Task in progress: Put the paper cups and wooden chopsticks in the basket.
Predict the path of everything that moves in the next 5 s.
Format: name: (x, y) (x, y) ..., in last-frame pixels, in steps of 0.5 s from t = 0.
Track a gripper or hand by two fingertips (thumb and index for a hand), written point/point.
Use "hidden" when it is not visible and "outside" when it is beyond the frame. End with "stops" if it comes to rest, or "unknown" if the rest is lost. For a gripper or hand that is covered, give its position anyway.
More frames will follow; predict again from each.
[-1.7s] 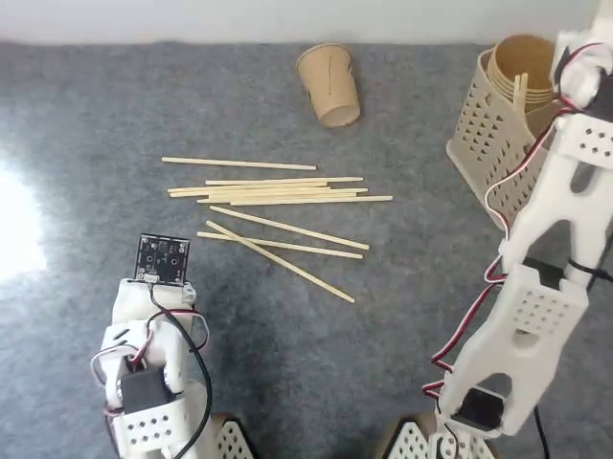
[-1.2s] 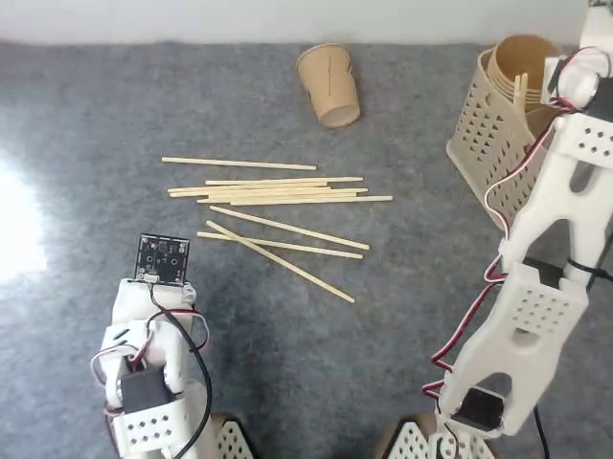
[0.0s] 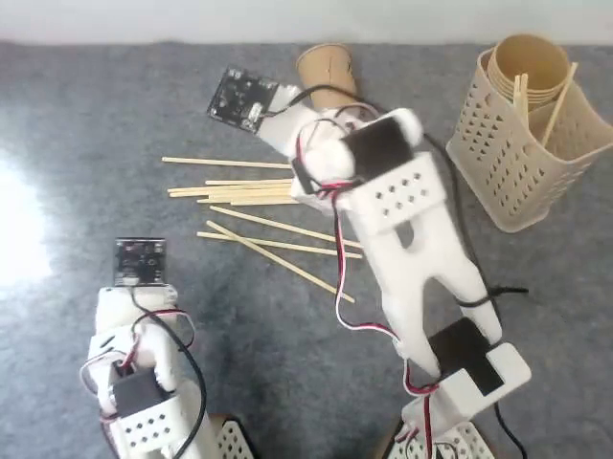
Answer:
wooden chopstick: (289, 228) (288, 228) (287, 229) (287, 229) (286, 238) (292, 146) hidden hidden hidden hidden hidden
right gripper: (321, 184)/(334, 166) (301, 211)/(311, 193) (281, 239)/(287, 219) (285, 241)/(291, 224) (290, 242)/(292, 236) (320, 161)/(324, 155) (528, 89)/(533, 86) (591, 67)/(596, 66) (593, 87)/(600, 85) (574, 84)/(588, 82) (556, 81)/(577, 78)

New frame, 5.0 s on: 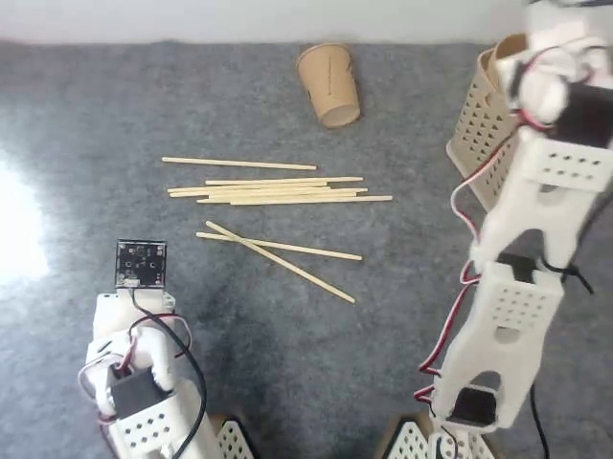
brown paper cup: (329, 85) (329, 85) (329, 85) (329, 85) (333, 85) (342, 86) (347, 86) (347, 87) (355, 94) (373, 106) (377, 117)
right gripper: (556, 81)/(577, 78) (462, 99)/(483, 92) (397, 112)/(417, 102) (380, 117)/(400, 107) (374, 115)/(394, 105) (374, 110)/(393, 99) (376, 102)/(395, 91) (377, 101)/(397, 90) (380, 112)/(399, 99) (395, 111)/(413, 98) (405, 116)/(422, 101)
hand on the right: outside outside (388, 457)/(356, 443) (377, 452)/(349, 422) outside outside outside (391, 457)/(364, 447) (400, 457)/(373, 447) outside (400, 442)/(384, 390)

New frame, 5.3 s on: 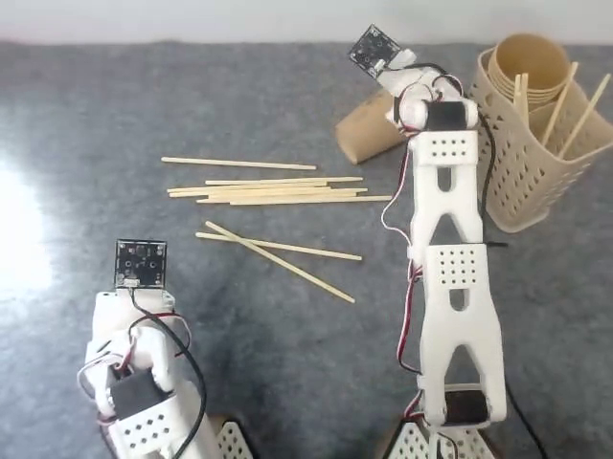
brown paper cup: (376, 126) (379, 130) (381, 132) (382, 134) (361, 141) (355, 142) (355, 150) (354, 159) (352, 168) stops
wooden chopstick: (284, 181) (284, 181) (284, 181) (284, 181) (267, 181) (262, 181) (256, 181) (248, 181) (240, 182) stops
right gripper: (410, 125)/(425, 110) (420, 117)/(436, 100) (419, 121)/(435, 106) (418, 125)/(434, 111) (405, 151)/(420, 136) (404, 127)/(420, 113) (406, 126)/(423, 111) (408, 134)/(426, 119) (410, 142)/(428, 126) (408, 151)/(429, 139) (406, 161)/(429, 153)

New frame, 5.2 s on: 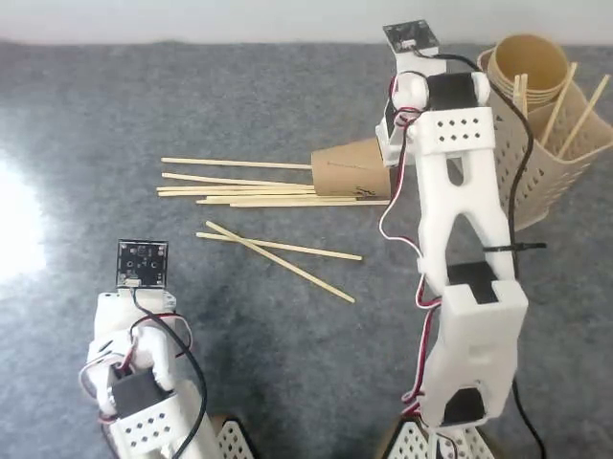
brown paper cup: (352, 168) (352, 168) (356, 159) (366, 140) (400, 122) (430, 129) (439, 229) (449, 302) (433, 321) (434, 312) (443, 296)
wooden chopstick: (237, 188) (237, 188) (236, 185) (236, 175) stops
wooden chopstick: (239, 193) (239, 193) (239, 189) (239, 180) stops
right gripper: (405, 164)/(429, 158) (375, 179)/(399, 170) (377, 176)/(393, 168) (380, 173)/(387, 168) (425, 164)/(432, 158) (462, 173)/(467, 167) (466, 253)/(467, 245) (475, 292)/(473, 284) (460, 314)/(456, 303) (449, 329)/(448, 301) (450, 329)/(460, 290)

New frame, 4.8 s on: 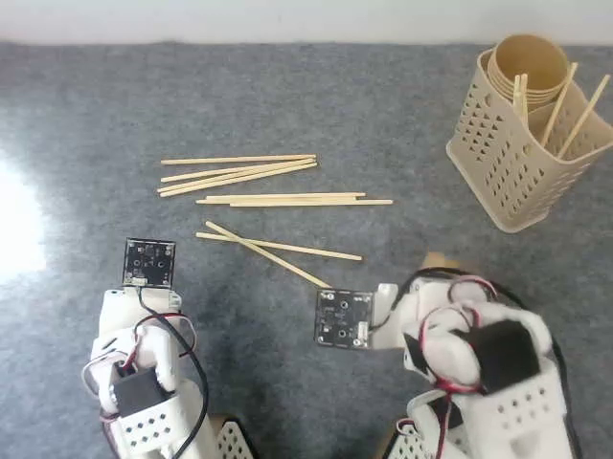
brown paper cup: (443, 296) (443, 296) (443, 296) (443, 296) (443, 296) (438, 302) (450, 258) (450, 227) (444, 233) (444, 243) hidden
right gripper: (444, 335)/(447, 292) (458, 320)/(478, 287) (458, 289)/(477, 262) (457, 273)/(482, 256) (457, 281)/(484, 268) (461, 287)/(474, 279) (472, 256)/(478, 251) (468, 233)/(474, 227) (459, 246)/(469, 236) (455, 268)/(471, 250) (449, 276)/(469, 255)

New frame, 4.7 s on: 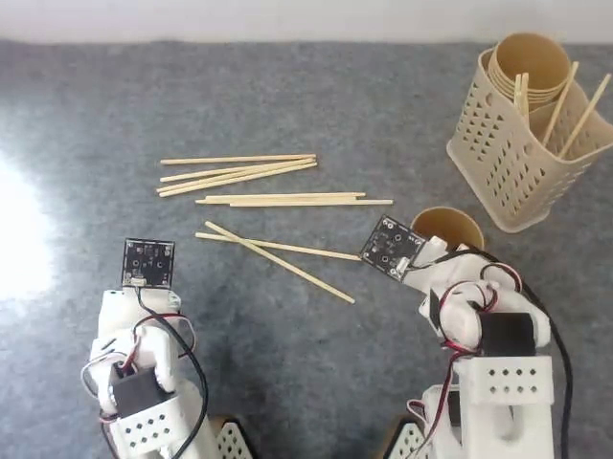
brown paper cup: (444, 248) hidden hidden hidden (451, 197) (534, 94) (566, 51) (562, 51) (554, 54) (546, 57) (538, 63)
right gripper: (453, 277)/(472, 256) (446, 275)/(467, 254) (439, 272)/(462, 251) (441, 259)/(457, 245) (468, 219)/(474, 213) (544, 122)/(551, 116) (569, 80)/(575, 74) (563, 78)/(569, 72) (556, 80)/(562, 75) (549, 83)/(556, 77) (544, 86)/(556, 76)

